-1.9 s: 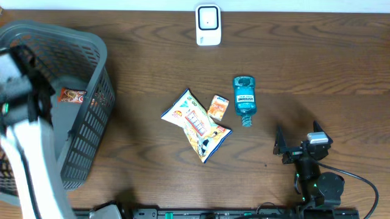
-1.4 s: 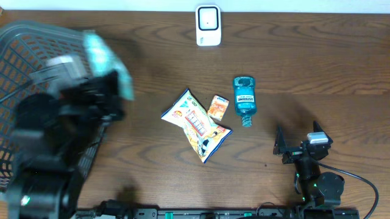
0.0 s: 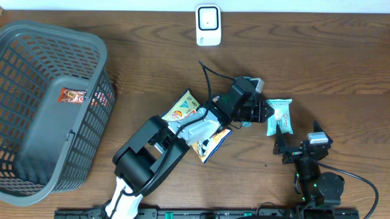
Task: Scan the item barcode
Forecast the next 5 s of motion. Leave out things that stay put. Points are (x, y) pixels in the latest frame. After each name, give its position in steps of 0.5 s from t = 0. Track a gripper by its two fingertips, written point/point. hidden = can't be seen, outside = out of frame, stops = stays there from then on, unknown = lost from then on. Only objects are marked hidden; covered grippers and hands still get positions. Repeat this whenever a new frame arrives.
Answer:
red candy bar: (83, 97) (83, 97) (83, 97) (83, 97) (83, 97) (83, 97) hidden (71, 137) (71, 137) (71, 137) (74, 127)
robot's left gripper: (267, 109)/(275, 110) (245, 102)/(261, 104) (201, 89)/(231, 96) (95, 65)/(133, 56) (27, 109)/(45, 77) (66, 119)/(82, 96) (81, 111)/(90, 98) (68, 143)/(68, 142) (55, 147)/(67, 124) (67, 149)/(74, 127) (68, 133)/(68, 132)

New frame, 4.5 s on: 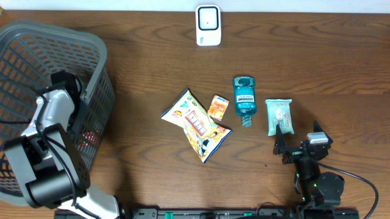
red candy bar: (71, 137) (74, 127) (57, 103) (57, 84) (164, 85) (235, 88) (263, 110) (261, 116) stops
robot's left gripper: (67, 149)/(74, 127) (68, 133)/(68, 132) (68, 117)/(69, 115) (50, 80)/(51, 78) (168, 83)/(169, 83) (241, 85)/(243, 85) (261, 105)/(266, 107) (233, 96)/(253, 102) (147, 33)/(188, 35) (131, 54)/(171, 56) (110, 94)/(143, 86)

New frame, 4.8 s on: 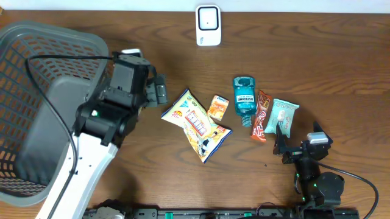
grey plastic basket: (52, 111) (43, 106) (39, 103) stops
robot's left gripper: (122, 85)/(158, 81) (93, 96)/(123, 83) (115, 67)/(146, 60) (62, 37)/(114, 42) (23, 82)/(89, 90) outside outside outside (17, 156)/(74, 149) (56, 129)/(107, 134) (94, 117)/(136, 129)

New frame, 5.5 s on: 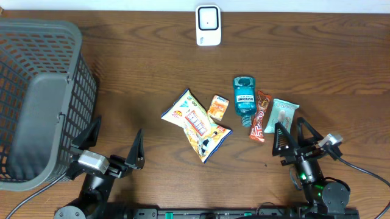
small orange packet: (218, 108) (218, 108) (218, 108) (218, 108) (218, 108) (218, 108) (218, 108) (216, 107) (211, 117) (213, 125) (215, 127)
robot's left gripper: (100, 116)/(139, 128) (116, 115)/(151, 132) (121, 117)/(154, 133) (126, 122)/(157, 136) stops
robot's right gripper: (279, 123)/(299, 119) (273, 113)/(297, 108) (258, 109)/(283, 108) (224, 121)/(250, 113) (204, 119)/(231, 116) (212, 110)/(228, 115) (218, 108)/(229, 115) (218, 108)/(218, 108) (211, 116)/(211, 116) (214, 126)/(214, 126) (218, 128)/(218, 128)

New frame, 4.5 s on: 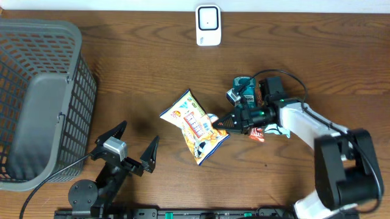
small orange packet: (213, 125) (215, 127) (217, 128) (219, 130) (223, 137) (228, 135) (229, 110) (236, 91) hidden hidden hidden
robot's right gripper: (214, 126)/(214, 126) (218, 128)/(218, 128) (218, 128)/(218, 128) (218, 129)/(218, 129) (221, 137)/(221, 137) (230, 137)/(230, 137) (230, 107)/(230, 107) (238, 87)/(238, 87) (255, 75)/(255, 75) (245, 54)/(245, 54) (221, 15)/(221, 15)

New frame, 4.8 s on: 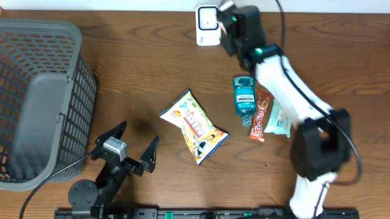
small orange packet: hidden hidden hidden (345, 72) (360, 95) (376, 126) (377, 139) hidden (377, 139) stops
robot's right gripper: (233, 27)/(233, 27) (220, 14)/(220, 14) (214, 27)/(214, 27) (314, 30)/(314, 30) (389, 103)/(389, 103) (369, 94)/outside (383, 46)/outside (325, 65)/(357, 86) (275, 108)/(300, 123) (270, 114)/(293, 127) (249, 112)/(263, 117)

